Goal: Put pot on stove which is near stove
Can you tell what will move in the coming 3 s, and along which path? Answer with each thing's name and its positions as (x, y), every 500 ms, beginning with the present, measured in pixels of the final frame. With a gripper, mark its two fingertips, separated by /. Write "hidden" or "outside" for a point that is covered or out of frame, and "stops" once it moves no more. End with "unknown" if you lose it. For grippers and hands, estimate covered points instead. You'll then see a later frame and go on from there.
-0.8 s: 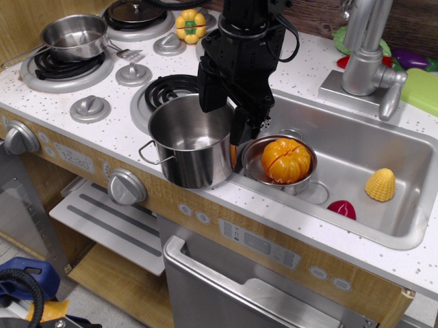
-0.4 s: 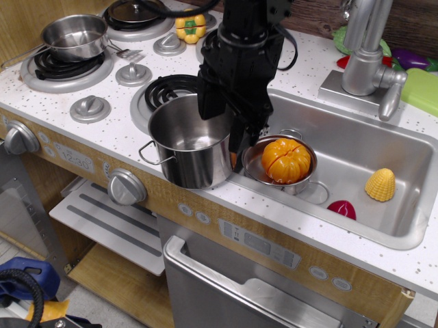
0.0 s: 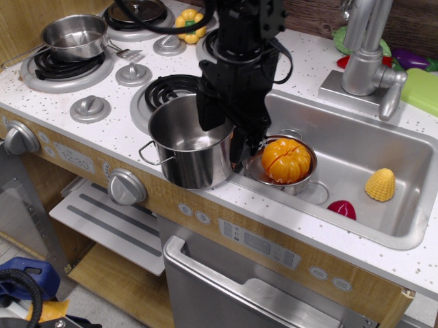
tall steel pot: (193, 141) (193, 141) (193, 141) (186, 144) (175, 122) (164, 93) (158, 76)
black robot gripper: (211, 128)/(240, 162) (207, 139)/(237, 171) (200, 148)/(229, 178) (201, 160)/(216, 175) (189, 139)/(199, 149) (171, 109)/(180, 120) (161, 91)/(169, 102)

